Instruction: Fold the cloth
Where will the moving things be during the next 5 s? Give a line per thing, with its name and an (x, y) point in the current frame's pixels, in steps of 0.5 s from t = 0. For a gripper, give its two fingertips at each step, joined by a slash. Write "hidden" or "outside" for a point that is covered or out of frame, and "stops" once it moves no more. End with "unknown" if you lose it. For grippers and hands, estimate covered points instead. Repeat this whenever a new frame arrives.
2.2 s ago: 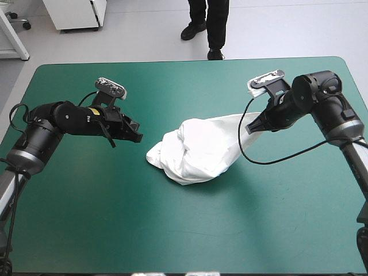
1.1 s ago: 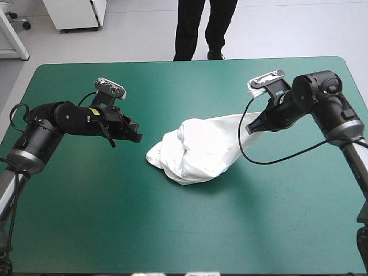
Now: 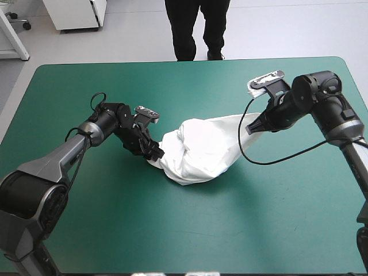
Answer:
white T-shirt: (200, 148) (202, 143) (197, 129) (179, 99) (159, 144) (171, 160) (183, 166) (184, 165) (185, 162) stops
left gripper: (156, 150)/(149, 160) (155, 135)/(151, 141) (131, 97)/(128, 101) (70, 20)/(68, 25) (4, 40)/(2, 45) (78, 78)/(76, 83) (128, 94)/(126, 98) (141, 102)/(138, 108) (125, 93)/(114, 112) (114, 112)/(102, 131) (125, 127)/(114, 142)
right gripper: (259, 120)/(262, 124) (261, 118)/(263, 122) (275, 90)/(278, 95) (310, 21)/(313, 27) (337, 34)/(340, 39) (288, 86)/(290, 91) (257, 96)/(260, 100) (255, 100)/(258, 106) (269, 80)/(276, 99) (273, 101)/(282, 123) (268, 125)/(278, 149)

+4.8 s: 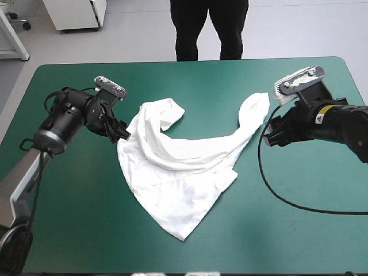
white T-shirt: (185, 162) (185, 162) (185, 162) (185, 162) (185, 162) (185, 162) (186, 157) (189, 131) (176, 75) (162, 93) (161, 123)
left gripper: (126, 125)/(113, 140) (130, 129)/(120, 142) (136, 131)/(129, 142) (134, 134)/(129, 142) (132, 137)/(129, 141) (132, 137)/(129, 141) (129, 133)/(127, 137) (108, 76)/(106, 81) (72, 0)/(70, 1) outside outside
right gripper: (270, 122)/(281, 145) (259, 135)/(273, 154) (237, 161)/(253, 174) (209, 193)/(216, 209) (180, 226)/(179, 245) (178, 228)/(178, 233) (189, 214)/(189, 219) (231, 124)/(233, 130) (322, 3)/(326, 9) outside outside

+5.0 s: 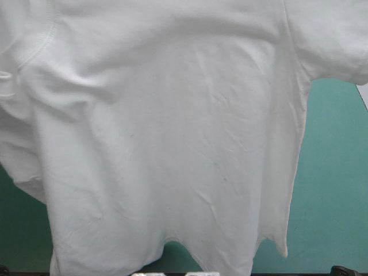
white T-shirt: (161, 124) (190, 118) (189, 131) (187, 144) (186, 151) stops
left gripper: outside (102, 2)/(99, 7) (119, 35)/(117, 40) (138, 70)/(135, 74) (144, 85)/(137, 102) (130, 124)/(120, 146) (128, 192)/(118, 211) (138, 214)/(129, 231) (134, 217)/(130, 226) stops
right gripper: outside (328, 12)/(331, 17) (298, 40)/(302, 49) (268, 69)/(272, 82) (257, 83)/(263, 98) (273, 102)/(282, 122) (278, 127)/(289, 148) (278, 128)/(289, 148) (278, 150)/(290, 167) (271, 159)/(283, 174) (264, 157)/(274, 172)

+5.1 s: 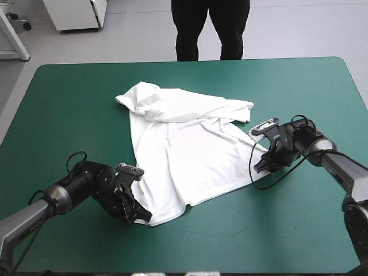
white T-shirt: (186, 151) (186, 151) (186, 150) (187, 128) (164, 117) (176, 97) (183, 73) (190, 50) (191, 72) (192, 93) (191, 117)
left gripper: (134, 219)/(131, 223) (134, 219)/(131, 223) (134, 217)/(131, 221) (127, 137)/(124, 142) (31, 7)/(28, 14) outside outside outside outside (117, 99)/(115, 104) (117, 150)/(115, 155)
right gripper: (263, 157)/(273, 172) (263, 158)/(271, 171) (266, 165)/(269, 169) (252, 126)/(254, 130) (310, 5)/(313, 12) outside outside outside outside (273, 110)/(275, 115) (279, 153)/(281, 158)

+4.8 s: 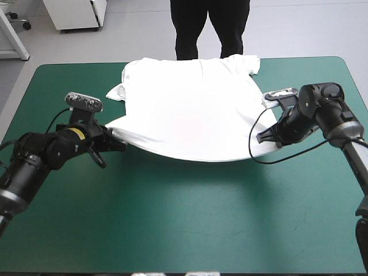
white T-shirt: (191, 110) (192, 127) (193, 141) (193, 151) (193, 156) stops
left gripper: (113, 132)/(111, 137) (122, 176)/(120, 180) (114, 210)/(111, 214) (107, 228)/(105, 233) (104, 208)/(98, 220) (112, 147)/(104, 166) (124, 126)/(117, 142) (126, 132)/(120, 144) (123, 137)/(120, 143) (122, 137)/(119, 142) (121, 136)/(119, 140)
right gripper: (277, 142)/(279, 147) (281, 169)/(284, 174) (286, 197)/(288, 201) (286, 221)/(289, 226) (288, 199)/(293, 211) (284, 135)/(291, 155) (272, 114)/(279, 133) (267, 114)/(273, 131) (258, 111)/(264, 127) (256, 116)/(261, 128) (257, 122)/(261, 131)

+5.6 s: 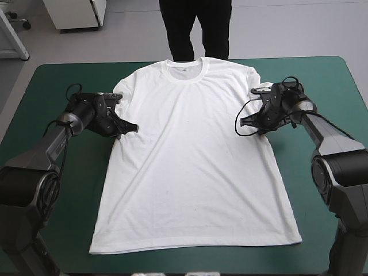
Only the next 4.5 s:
white T-shirt: (193, 156) (192, 141) (189, 110) (189, 83) (196, 64) (199, 102) (201, 129) (202, 146) (202, 163) (202, 166)
left gripper: (121, 134)/(119, 139) (108, 97)/(107, 101) (87, 59)/(86, 64) (83, 31)/(82, 37) (109, 20)/(107, 25) (121, 91)/(118, 96) (125, 145)/(123, 150) (127, 184)/(124, 189) (118, 204)/(116, 209) (115, 202)/(108, 218)
right gripper: (258, 130)/(260, 135) (271, 93)/(274, 97) (291, 55)/(294, 60) (300, 31)/(303, 37) (289, 32)/(292, 37) (279, 89)/(282, 93) (279, 137)/(281, 142) (283, 176)/(285, 181) (288, 203)/(291, 208) (280, 188)/(285, 203)

